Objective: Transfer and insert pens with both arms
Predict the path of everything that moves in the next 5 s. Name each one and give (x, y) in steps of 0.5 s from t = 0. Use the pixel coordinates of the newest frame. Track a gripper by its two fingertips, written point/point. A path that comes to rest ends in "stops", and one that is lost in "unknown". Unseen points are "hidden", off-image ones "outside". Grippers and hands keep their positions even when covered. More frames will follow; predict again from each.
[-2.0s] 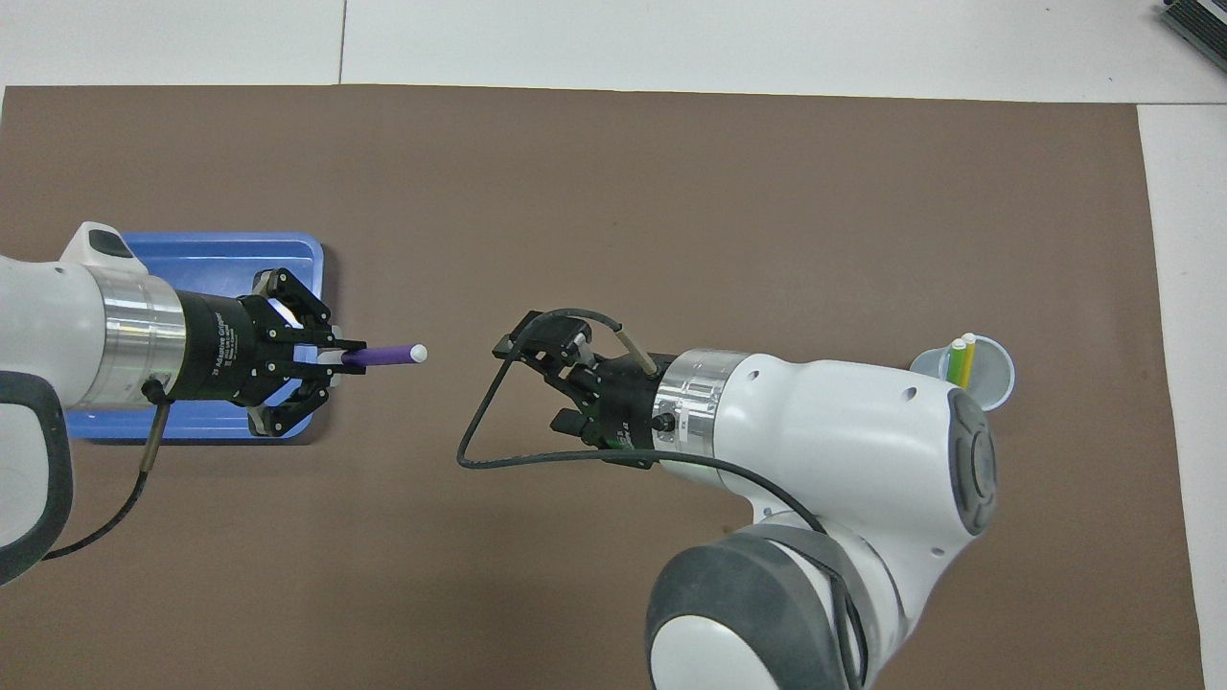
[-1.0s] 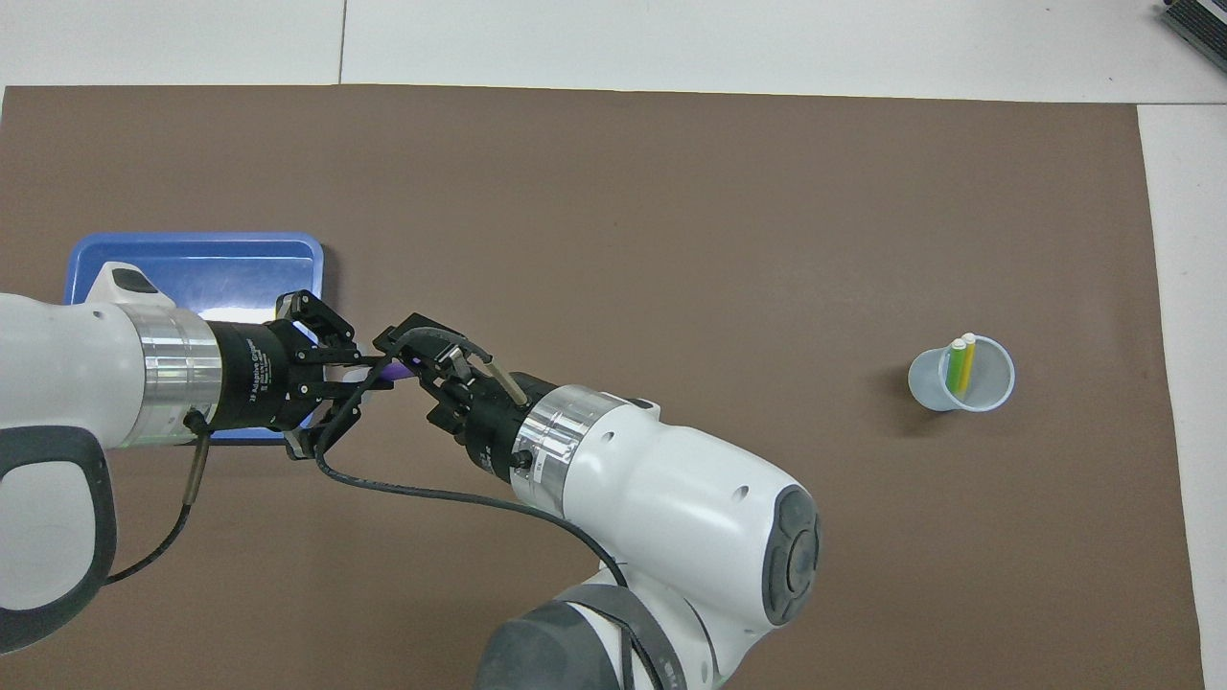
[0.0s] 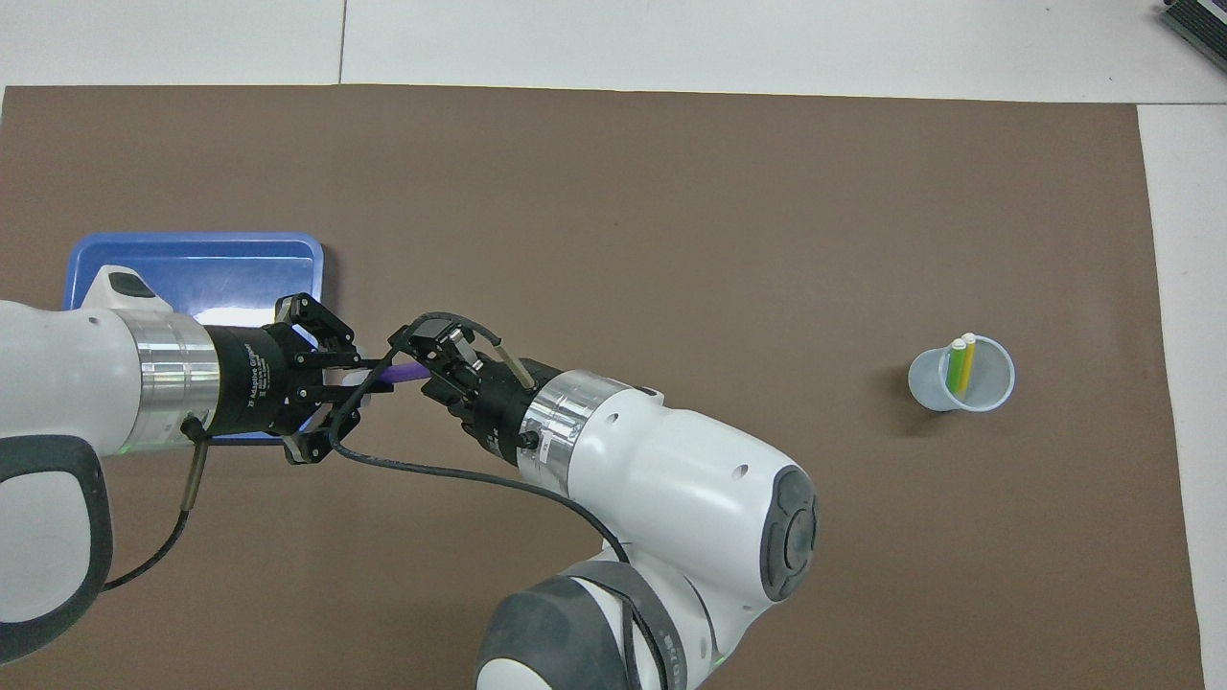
purple pen: (385, 376) (383, 376) (383, 376) (382, 377) (381, 378) (393, 382) (405, 387) hidden hidden hidden (977, 345)
robot's left gripper: (381, 364)/(382, 381) (379, 364)/(381, 381) (378, 364)/(380, 382) (376, 365)/(378, 382) (376, 365)/(377, 382) (363, 331)/(370, 418) (364, 333)/(356, 432) (270, 375)/(210, 441) (157, 399)/(68, 425) (59, 354)/outside (18, 321)/outside
robot's right gripper: (428, 382)/(398, 337) (418, 378)/(397, 347) (415, 380)/(394, 350) (410, 374)/(398, 358) (409, 374)/(398, 358) (409, 374)/(398, 358) (440, 383)/(425, 372) (569, 385)/(552, 386) (705, 382)/(691, 393) (917, 336)/(907, 353) (975, 334)/(967, 350)

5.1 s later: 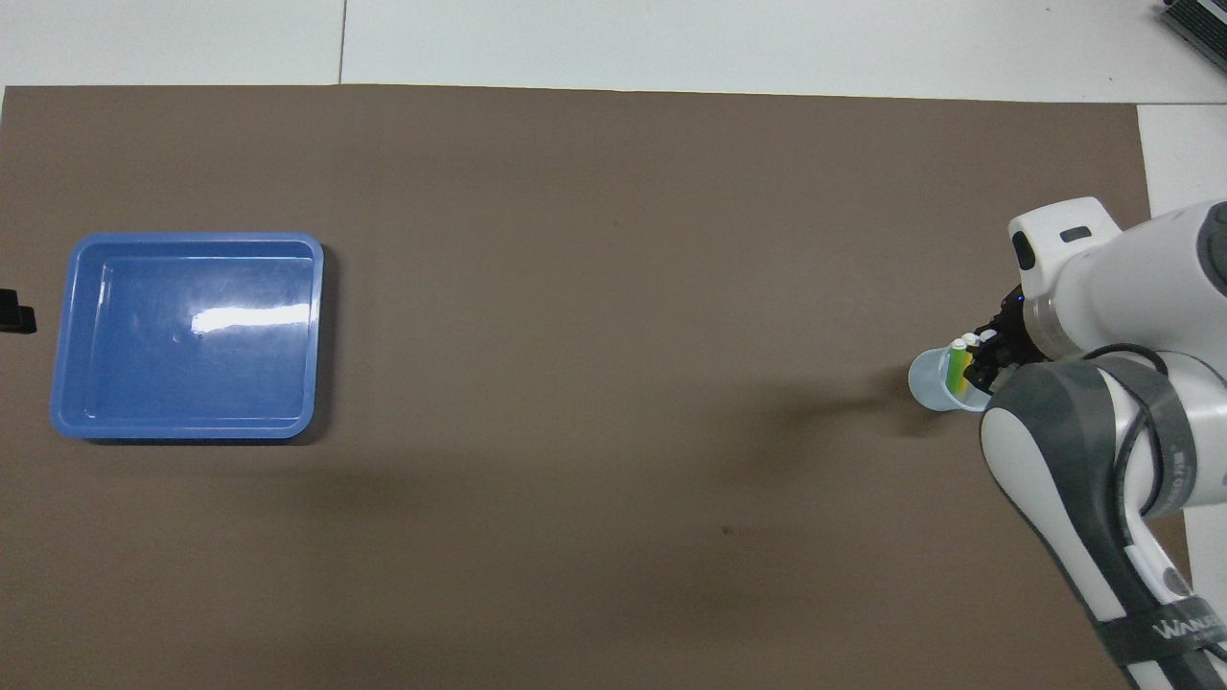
purple pen: (982, 347) (987, 362) (975, 369) (953, 370) stops
robot's left gripper: (18, 320)/outside (24, 309)/outside (76, 283)/outside (126, 283)/(19, 289) (131, 282)/(25, 288) (124, 277)/(17, 283) stops
robot's right gripper: (981, 336)/(973, 352) (995, 356)/(986, 371) (987, 366)/(977, 381) (1010, 338)/(970, 398) (984, 375)/(922, 432) (995, 362)/(925, 414) (992, 353)/(907, 387) (986, 343)/(901, 374) (987, 352)/(901, 379) stops

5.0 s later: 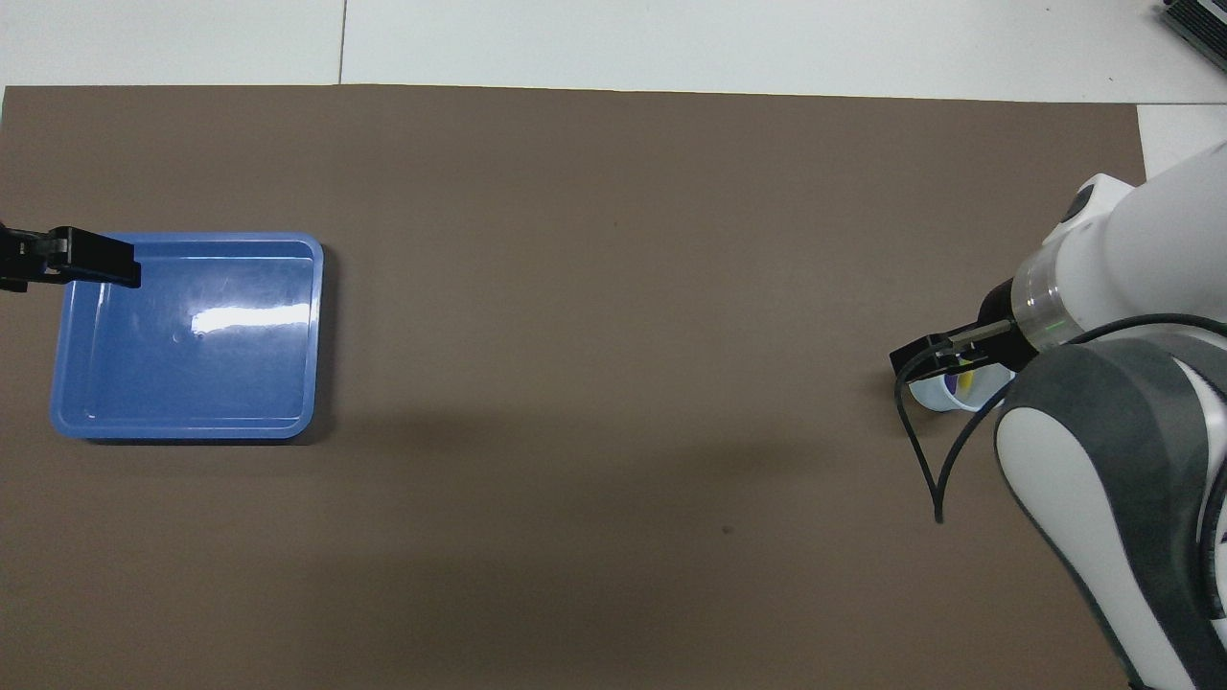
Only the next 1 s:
robot's right gripper: (994, 351)/(906, 372) (1039, 345)/(948, 358) (1110, 339)/(1012, 346)

